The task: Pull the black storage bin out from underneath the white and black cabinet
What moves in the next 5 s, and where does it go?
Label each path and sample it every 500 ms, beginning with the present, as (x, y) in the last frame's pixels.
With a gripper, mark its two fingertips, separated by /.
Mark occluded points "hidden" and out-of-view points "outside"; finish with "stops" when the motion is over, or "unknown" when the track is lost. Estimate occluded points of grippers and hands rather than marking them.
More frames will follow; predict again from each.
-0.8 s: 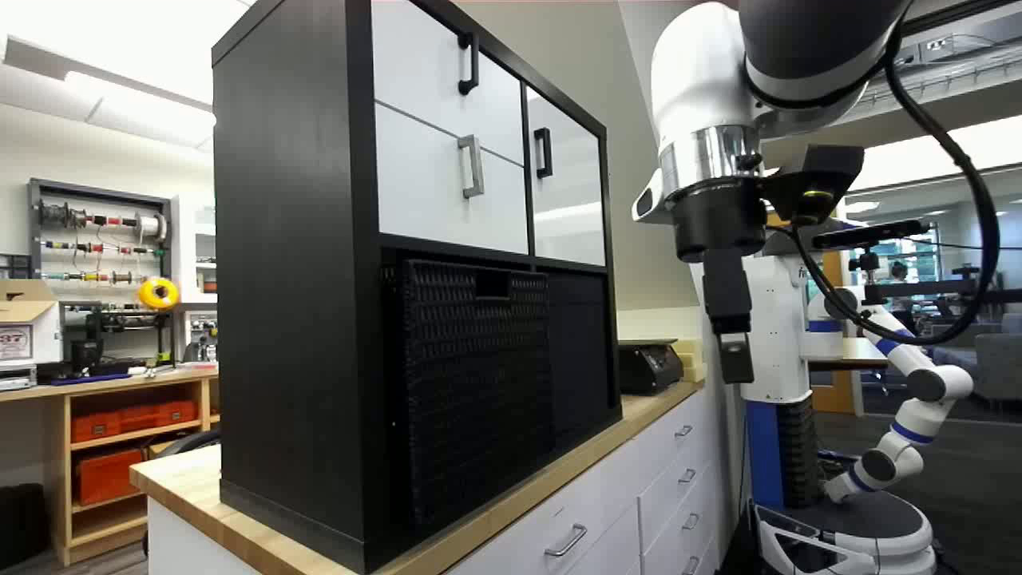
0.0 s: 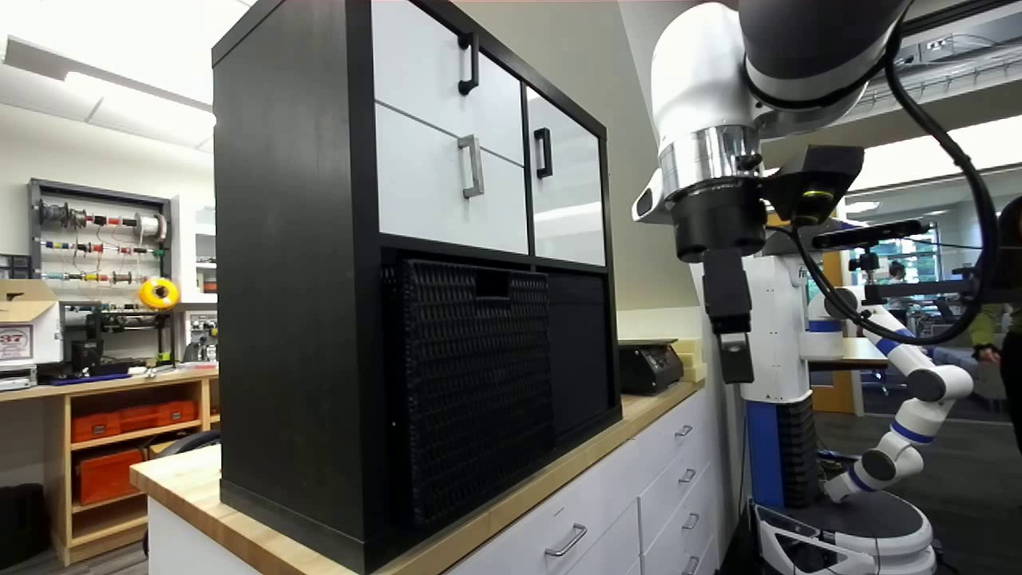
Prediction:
gripper: (735, 378)/(737, 384) (735, 378)/(737, 384) (714, 379)/(719, 390) (645, 366)/(655, 380) (588, 343)/(602, 356) (549, 301)/(573, 314) (519, 266)/(544, 289) (499, 253)/(525, 285) (494, 247)/(518, 283) (484, 261)/(506, 300) (467, 254)/(487, 294)

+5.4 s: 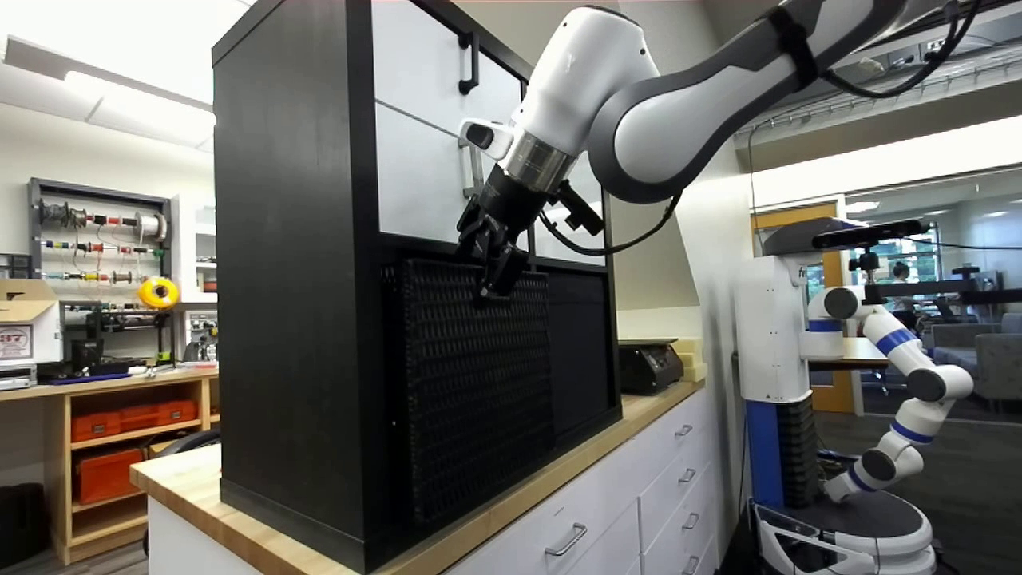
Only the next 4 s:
black woven storage bin: (447, 380) (447, 380) (449, 382) (463, 384) (477, 386) (486, 389) stops
gripper: (456, 268)/(474, 306) (447, 277)/(456, 299) (448, 280)/(451, 289) (463, 284)/(465, 288) (486, 279)/(489, 282) (497, 259)/(507, 270) (499, 220)/(522, 245) (550, 228)/(575, 239) (601, 225)/(608, 227)

